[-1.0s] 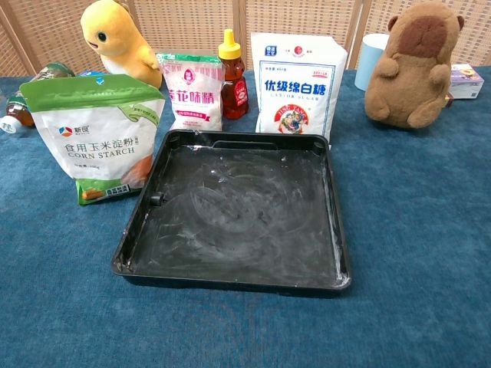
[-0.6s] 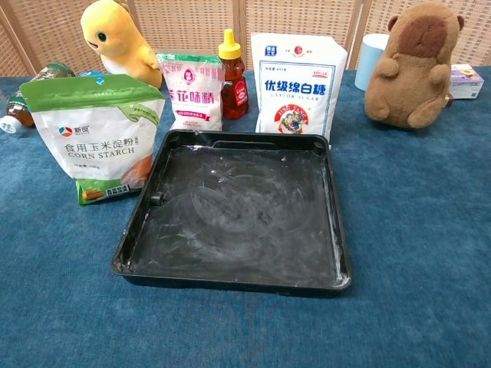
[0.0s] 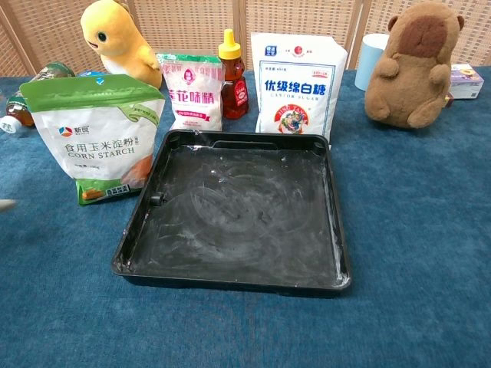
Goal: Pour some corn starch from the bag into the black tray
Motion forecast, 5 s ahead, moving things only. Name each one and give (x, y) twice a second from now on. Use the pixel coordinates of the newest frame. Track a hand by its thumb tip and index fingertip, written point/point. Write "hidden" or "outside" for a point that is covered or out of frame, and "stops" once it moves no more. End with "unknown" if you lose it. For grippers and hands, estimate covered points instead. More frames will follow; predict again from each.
green and white corn starch bag: (99, 136) (99, 136) (99, 136) (106, 138) (109, 137) (108, 126) (95, 103) (122, 112) (146, 105) (164, 105) (176, 109)
five-fingered robot hand: (15, 203)/(0, 140) (84, 189)/(58, 110) (104, 197)/(91, 125) (130, 190)/(114, 139) (120, 180)/(112, 143) (107, 165)/(98, 129) (84, 137)/(74, 97) (94, 121)/(106, 86) (116, 98)/(132, 70) (129, 92)/(148, 67) (138, 97)/(157, 71)

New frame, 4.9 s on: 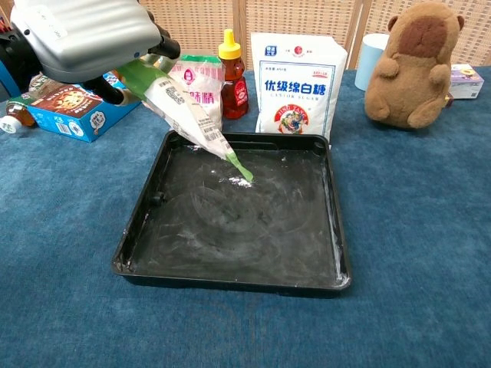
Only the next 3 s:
green and white corn starch bag: (178, 110) (169, 105) (123, 99) (120, 134) (115, 184) (106, 221) (106, 221)
five-fingered robot hand: (140, 95)/(162, 71) (127, 106)/(137, 71) (91, 129)/(88, 88) (83, 155)/(86, 85) (50, 170)/(59, 75) (3, 166)/(15, 67) outside

